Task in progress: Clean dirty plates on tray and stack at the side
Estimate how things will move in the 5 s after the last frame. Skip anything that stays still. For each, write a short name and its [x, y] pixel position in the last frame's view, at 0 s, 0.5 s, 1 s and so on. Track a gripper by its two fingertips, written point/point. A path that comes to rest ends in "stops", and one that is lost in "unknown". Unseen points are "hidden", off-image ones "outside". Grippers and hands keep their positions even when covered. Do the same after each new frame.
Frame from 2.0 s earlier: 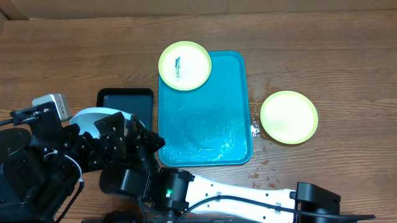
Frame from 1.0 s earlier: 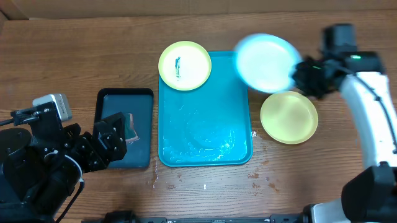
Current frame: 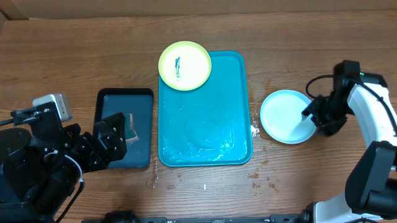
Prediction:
yellow plate: [185, 66] [185, 66] [185, 66] [187, 82] [199, 96] [209, 110] [211, 117] stops
robot's left gripper: [81, 127]/[122, 117] [81, 127]/[121, 116] [81, 127]/[122, 117] [81, 127]/[122, 117] [81, 127]/[122, 117] [81, 127]/[122, 117] [82, 127]/[122, 117] [101, 142]/[134, 131] [112, 137]/[134, 128] [128, 130]/[128, 130] [120, 118]/[120, 118]
robot's right gripper: [302, 119]/[315, 130] [227, 66]/[245, 64] [197, 68]/[221, 63] [210, 79]/[210, 79] [229, 73]/[229, 73] [238, 119]/[238, 119] [227, 104]/[237, 104] [231, 107]/[251, 104] [231, 110]/[252, 107] stops

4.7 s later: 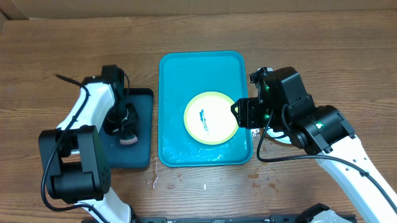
green and pink sponge: [127, 131] [124, 121] [126, 134] [150, 102] [170, 86] [183, 95] [196, 105] [211, 115] [206, 126] [195, 118] [213, 115]
robot's left gripper: [126, 132]/[126, 132] [122, 120]/[122, 120] [124, 135]/[124, 135] [128, 90]/[128, 90] [190, 91]/[190, 91] [209, 122]/[209, 121] [186, 119]/[186, 119] [227, 120]/[227, 120] [198, 128]/[198, 128] [185, 118]/[185, 118] [223, 117]/[223, 117]
robot's right gripper: [233, 109]/[251, 107] [236, 108]/[251, 107] [247, 101]/[264, 103] [232, 109]/[246, 108] [234, 122]/[234, 122] [236, 123]/[236, 123] [236, 123]/[236, 123] [240, 123]/[240, 123] [236, 123]/[236, 123] [233, 122]/[234, 122] [238, 121]/[238, 121]

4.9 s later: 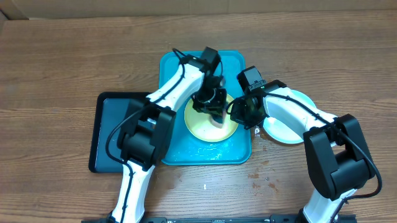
yellow plate: [212, 116] [208, 115] [205, 112] [213, 109] [211, 111] [206, 114] [207, 115] [210, 114] [208, 115] [210, 115] [211, 116]
green and pink sponge: [218, 114] [194, 117] [185, 110] [214, 102] [208, 118] [193, 121] [185, 107] [195, 104] [191, 111] [168, 105] [140, 126]
robot's left gripper: [221, 115]/[221, 115] [191, 116]/[192, 116] [182, 110]/[182, 110] [217, 104]/[218, 104] [213, 126]/[213, 126] [179, 122]/[179, 122] [177, 103]/[177, 103] [206, 103]/[206, 103] [182, 113]/[182, 113] [162, 94]/[163, 94] [126, 115]/[128, 114]

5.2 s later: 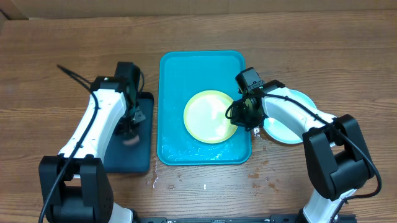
yellow plate: [212, 116] [168, 113] [124, 110] [111, 115] [109, 122] [107, 127] [109, 126] [144, 101] [213, 85] [281, 97] [290, 116]
robot's left gripper: [123, 129]/[127, 128] [117, 127]/[126, 124] [75, 111]/[114, 95] [70, 138]/[112, 124] stops
robot's right gripper: [238, 124]/[238, 124] [237, 124]/[237, 124] [172, 94]/[172, 94] [141, 100]/[141, 100] [135, 113]/[135, 113] [137, 117]/[137, 117] [138, 116]/[138, 116] [153, 101]/[153, 101] [245, 79]/[245, 79] [308, 113]/[308, 113] [304, 120]/[316, 127]

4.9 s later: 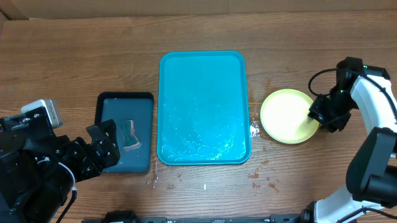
robot's left gripper: [71, 139]/[113, 124] [71, 139]/[113, 124] [71, 139]/[113, 124] [71, 139]/[113, 124] [71, 139]/[113, 124] [71, 139]/[113, 124] [71, 139]/[113, 124] [67, 99]/[114, 91] [95, 93]/[139, 102] [119, 124]/[154, 131] [126, 129]/[158, 135]
robot's right gripper: [307, 123]/[317, 129] [263, 104]/[291, 98] [264, 120]/[295, 103] [281, 118]/[316, 105] [278, 133]/[310, 122] stops

